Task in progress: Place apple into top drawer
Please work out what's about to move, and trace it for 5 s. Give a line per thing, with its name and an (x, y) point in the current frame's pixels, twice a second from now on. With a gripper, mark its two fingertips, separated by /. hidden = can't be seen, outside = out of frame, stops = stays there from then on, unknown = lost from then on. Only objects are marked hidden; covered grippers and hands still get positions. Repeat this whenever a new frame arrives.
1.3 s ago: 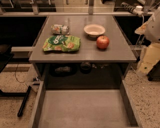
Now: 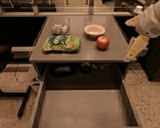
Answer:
robot gripper: (126, 60)/(126, 23) (122, 57)/(123, 23) (116, 54)/(119, 22) (111, 51)/(116, 22) (108, 49)/(114, 24) (106, 50)/(111, 28) (103, 50)/(107, 32) (101, 50)/(104, 36) (101, 48)/(103, 37) (101, 48)/(103, 37) (103, 48)/(105, 37)

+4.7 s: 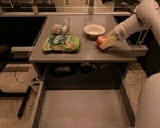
red apple: (103, 41) (105, 42) (110, 45) (117, 51) (121, 65) (121, 77) (117, 83) (107, 88) (99, 91) (96, 93) (94, 95)
robot gripper: (101, 48)/(103, 37) (103, 49)/(106, 37) (109, 52)/(111, 39) (116, 60)/(118, 45) (119, 74)/(121, 58) (119, 86)/(120, 70) (116, 93)/(116, 76) (106, 97)/(106, 81) (97, 99)/(98, 84) (94, 101)/(96, 86) (91, 103)/(94, 88)

